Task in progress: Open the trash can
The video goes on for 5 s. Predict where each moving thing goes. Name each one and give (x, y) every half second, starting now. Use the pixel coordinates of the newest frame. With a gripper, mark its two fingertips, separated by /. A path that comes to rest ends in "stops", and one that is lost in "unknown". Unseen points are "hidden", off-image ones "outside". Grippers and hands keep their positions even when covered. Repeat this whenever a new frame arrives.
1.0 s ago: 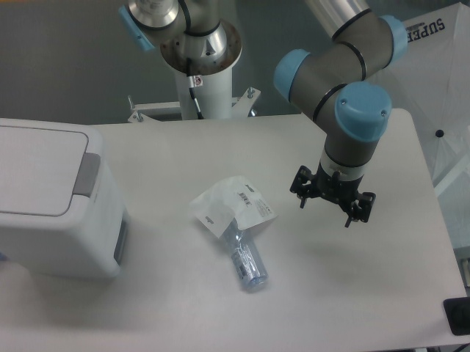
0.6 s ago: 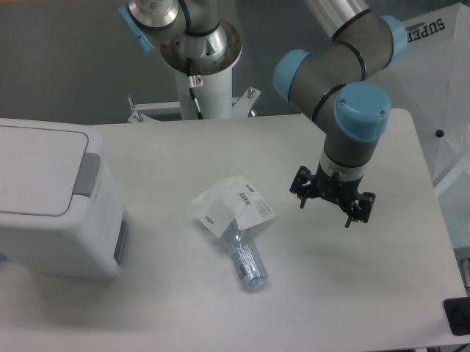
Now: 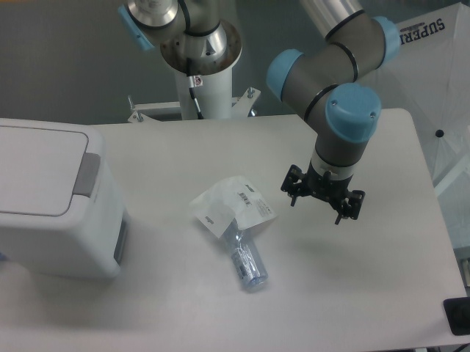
gripper: (336, 220)/(295, 204) (326, 216)/(283, 203) (282, 216)/(234, 201) (231, 206)/(179, 188) (200, 205)/(147, 190) (166, 195)/(112, 180) (147, 188)/(95, 171) (146, 192)/(94, 176) (147, 194)/(94, 178) (147, 195)/(95, 179) (157, 195)/(103, 179)

